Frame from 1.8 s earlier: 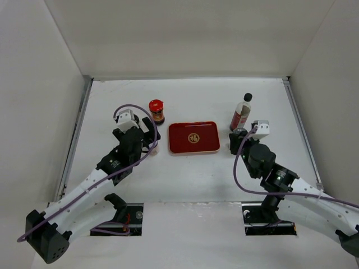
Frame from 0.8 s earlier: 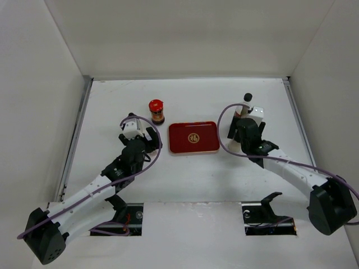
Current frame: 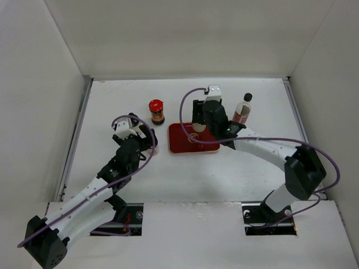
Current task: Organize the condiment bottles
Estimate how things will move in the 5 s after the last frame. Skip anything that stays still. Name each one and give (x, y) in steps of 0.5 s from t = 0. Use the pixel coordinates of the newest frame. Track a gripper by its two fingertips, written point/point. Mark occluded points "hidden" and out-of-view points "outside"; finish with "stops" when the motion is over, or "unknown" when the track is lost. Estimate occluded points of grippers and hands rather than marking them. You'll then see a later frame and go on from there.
grey-capped spice grinder: (199, 119) (192, 124) stops
robot's left gripper: (135, 134)/(152, 129) (132, 135)/(149, 130) (131, 136)/(148, 130) (124, 130)/(142, 121) (124, 126)/(140, 118) (127, 124)/(139, 118) (126, 123)/(137, 119) (150, 110)/(164, 107) (169, 116)/(182, 115) (171, 120)/(183, 120) (171, 121)/(183, 120)
robot's right gripper: (194, 111)/(208, 109) (185, 116)/(198, 114) (184, 115)/(197, 112) (187, 107)/(206, 104) (200, 127)/(217, 125) (197, 127)/(215, 125) (198, 127)/(215, 125) (204, 125)/(221, 124) (211, 121)/(228, 123) stops

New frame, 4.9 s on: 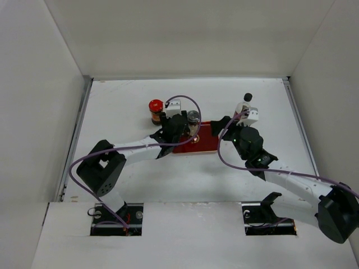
tall clear bottle with red label: (241, 113) (241, 113) (241, 113) (239, 112) (234, 110) (228, 108) (214, 113) (210, 114) stops
robot's left gripper: (171, 121)/(183, 120) (167, 122)/(187, 121) (159, 119)/(179, 116) (154, 130)/(173, 128) (154, 132)/(172, 130) (148, 129)/(166, 126) (142, 130)/(160, 125) (141, 130)/(159, 125) (132, 141)/(151, 135) (138, 146)/(158, 143) (145, 142)/(158, 141)
robot's right gripper: (212, 121)/(228, 123) (217, 109)/(230, 111) (239, 84)/(259, 89) (239, 95)/(254, 98) (244, 96)/(252, 97) (234, 88)/(243, 89) (212, 92)/(221, 92) (209, 98)/(217, 97) (204, 95)/(224, 94) (218, 111)/(238, 112) (221, 117)/(240, 118)

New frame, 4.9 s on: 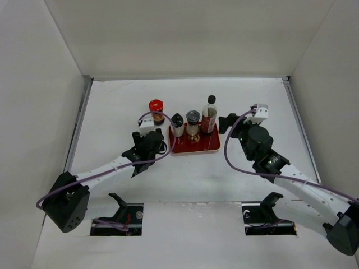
red-lidded sauce jar: (157, 112) (157, 112) (157, 112) (157, 112) (157, 112) (157, 112) hidden hidden hidden (185, 136) (187, 136)
robot's left gripper: (145, 141)/(158, 140) (174, 126)/(188, 127) (195, 133)/(208, 137) (197, 132)/(213, 136) (173, 120)/(193, 120) (146, 109)/(165, 104) (150, 108)/(162, 105) (142, 117)/(157, 115) (168, 127)/(183, 129) (178, 130)/(192, 132) (174, 122)/(196, 123)
robot's right gripper: (220, 117)/(239, 118) (232, 119)/(250, 123) (242, 123)/(257, 131) (241, 122)/(256, 130) (240, 123)/(255, 131) (238, 124)/(252, 132) stops

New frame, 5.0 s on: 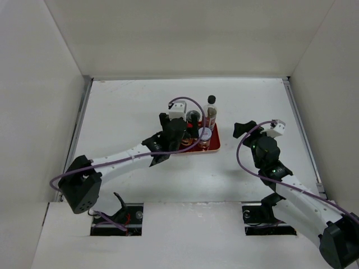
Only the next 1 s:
robot's left gripper: (175, 122)/(196, 124) (143, 128)/(163, 124) (136, 144)/(154, 137)
robot's right gripper: (236, 123)/(251, 130) (233, 126)/(249, 133) (242, 131)/(246, 133)

